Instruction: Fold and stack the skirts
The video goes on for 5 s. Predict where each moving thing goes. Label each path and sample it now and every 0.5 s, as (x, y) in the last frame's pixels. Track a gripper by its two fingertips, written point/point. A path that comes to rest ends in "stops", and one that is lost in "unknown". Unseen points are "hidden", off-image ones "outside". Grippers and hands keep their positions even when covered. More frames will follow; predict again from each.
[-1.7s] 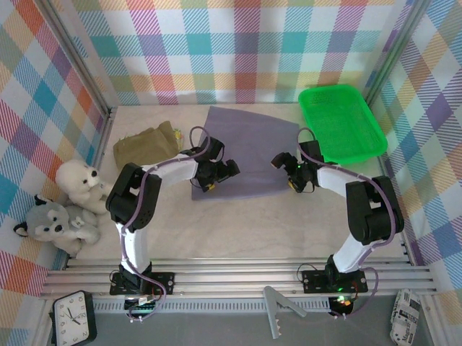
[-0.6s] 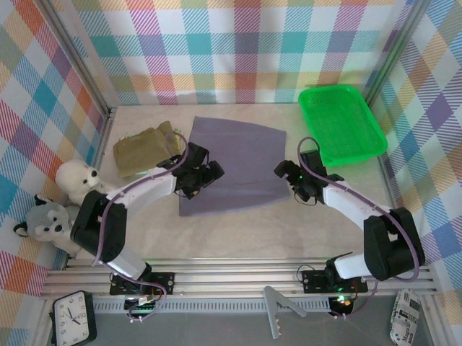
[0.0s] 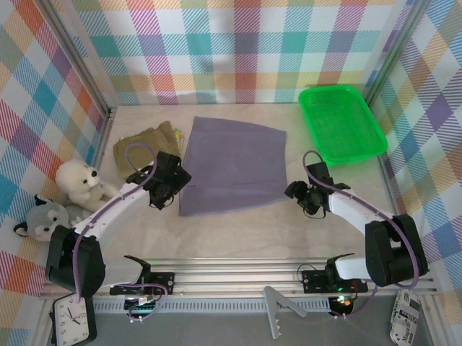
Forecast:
purple skirt: (235, 167) (235, 167) (235, 167) (235, 167) (235, 167) (235, 167) (235, 167) (234, 168) (232, 166) (229, 158) (232, 160)
robot's left gripper: (164, 197)/(182, 178) (162, 199)/(181, 179) (162, 199)/(180, 179) (170, 214)/(186, 199) (179, 217)/(187, 210) (178, 215)/(184, 210) (179, 214)/(182, 212) (180, 210)/(180, 210) (170, 188)/(170, 188) (170, 135)/(170, 135) (166, 146)/(167, 146)
robot's right gripper: (289, 194)/(301, 204) (286, 191)/(294, 199) (283, 192)/(289, 198) (284, 193)/(284, 194) (284, 193)/(284, 193) (284, 193)/(284, 193) (284, 194)/(284, 194) (283, 193)/(284, 193) (287, 189)/(287, 189) (289, 149)/(289, 149) (290, 168)/(290, 168)

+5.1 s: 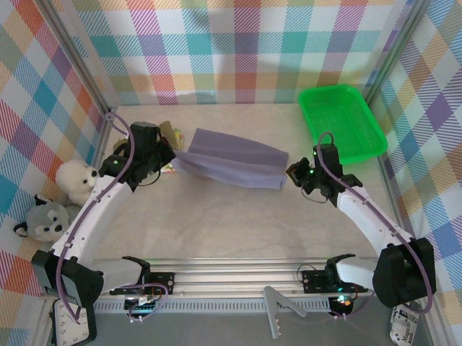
purple skirt: (234, 161) (230, 162) (231, 159) (232, 159) (232, 159) (238, 168) (241, 175) (239, 176) stops
robot's left gripper: (167, 151)/(167, 151) (180, 133)/(180, 133) (188, 124)/(188, 124) (184, 129)/(200, 120) (199, 148)/(219, 138) (208, 167)/(228, 156) (211, 172)/(230, 159) (210, 161)/(228, 148) (207, 159)/(225, 147) (219, 172)/(236, 156) (212, 194)/(230, 178)
robot's right gripper: (288, 172)/(288, 172) (286, 163)/(286, 163) (289, 157)/(289, 157) (282, 148)/(288, 156) (258, 148)/(272, 163) (257, 165)/(274, 177) (260, 161)/(276, 173) (250, 148)/(265, 161) (265, 149)/(281, 163) (255, 158)/(269, 173) (258, 166)/(273, 182)

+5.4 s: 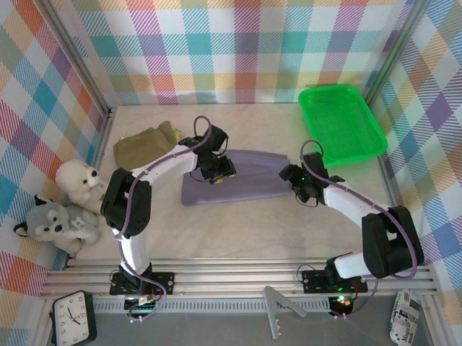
purple skirt: (236, 177) (237, 177) (237, 178) (237, 178) (236, 178) (241, 180) (247, 182) (242, 182) (236, 183) (231, 184) (227, 186)
robot's left gripper: (222, 179)/(232, 175) (239, 197)/(243, 196) (240, 197)/(243, 196) (240, 197)/(243, 196) (240, 197)/(243, 196) (238, 195)/(249, 192) (202, 183)/(211, 178) (207, 187)/(213, 184) (205, 186)/(213, 182) (197, 191)/(203, 187) (199, 194)/(202, 192)
robot's right gripper: (283, 175)/(295, 190) (282, 180)/(292, 193) (279, 180)/(288, 191) (281, 183)/(290, 195) (277, 177)/(284, 187) (286, 185)/(286, 186) (298, 191)/(298, 191) (287, 177)/(288, 177) (226, 180)/(227, 180) (229, 189)/(230, 189) (220, 195)/(220, 195)

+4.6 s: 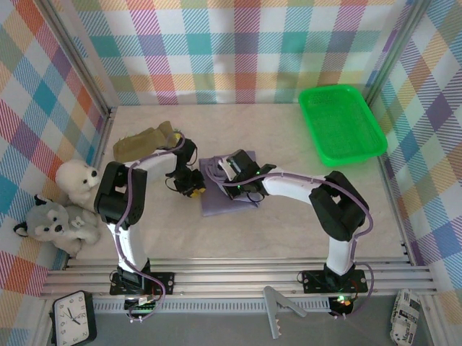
purple skirt: (230, 185) (227, 187) (227, 190) (227, 190) (229, 193) (230, 194) (231, 193) (231, 193) (231, 193) (231, 192) (229, 189)
robot's left gripper: (198, 194)/(202, 192) (199, 194)/(202, 192) (185, 182)/(191, 178) (223, 186)/(229, 182) (214, 199)/(220, 196) (220, 184)/(227, 182) (198, 172)/(209, 168) (199, 183)/(209, 179) (201, 188)/(211, 184) (208, 189)/(209, 189) (201, 193)/(205, 191)
robot's right gripper: (226, 187)/(227, 187) (219, 199)/(219, 199) (214, 200)/(221, 195) (242, 162)/(242, 162) (258, 184)/(258, 184) (251, 200)/(255, 201) (250, 169)/(259, 170) (245, 174)/(253, 173) (245, 175)/(247, 175) (245, 165)/(245, 165) (233, 157)/(233, 157)

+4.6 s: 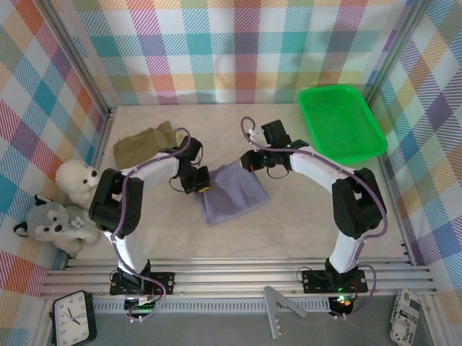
purple skirt: (231, 192) (228, 188) (225, 185) (224, 183) (225, 185) (230, 185) (235, 186) stops
robot's left gripper: (206, 188)/(206, 188) (199, 193)/(206, 189) (194, 194)/(197, 193) (195, 194)/(195, 194) (194, 193)/(194, 193) (195, 192)/(195, 192) (208, 184)/(208, 184) (193, 179)/(200, 177) (222, 191)/(228, 188) (218, 196)/(225, 193) (199, 190)/(212, 184)
robot's right gripper: (242, 163)/(242, 163) (232, 156)/(233, 156) (230, 156)/(230, 156) (227, 155)/(227, 155) (242, 158)/(246, 158) (240, 187)/(240, 187) (257, 202)/(257, 202) (255, 182)/(256, 182) (250, 177)/(252, 178) (245, 174)/(248, 177) (245, 175)/(249, 178)

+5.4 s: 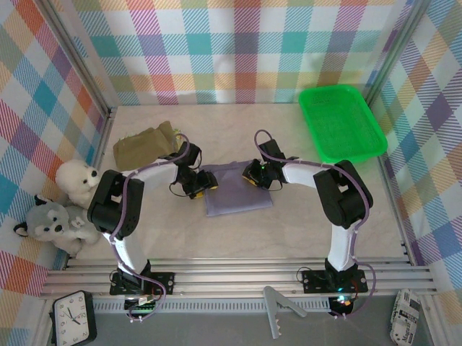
purple skirt: (236, 187) (236, 187) (236, 187) (231, 186) (209, 168) (175, 139) (142, 146) stops
robot's left gripper: (203, 194)/(215, 187) (204, 194)/(216, 188) (211, 193)/(214, 192) (206, 190)/(207, 190) (192, 156)/(192, 156) (163, 122)/(163, 122) (119, 143)/(119, 143) (112, 149)/(124, 146) (127, 144)/(148, 132) (137, 159)/(158, 149) (126, 138)/(149, 125)
robot's right gripper: (245, 176)/(249, 179) (245, 176)/(249, 179) (245, 176)/(249, 179) (243, 162)/(259, 176) (259, 153)/(277, 167) (260, 155)/(278, 169) (259, 155)/(278, 169) (260, 155)/(278, 169) (261, 156)/(279, 169) (271, 160)/(291, 174) (302, 160)/(324, 172)

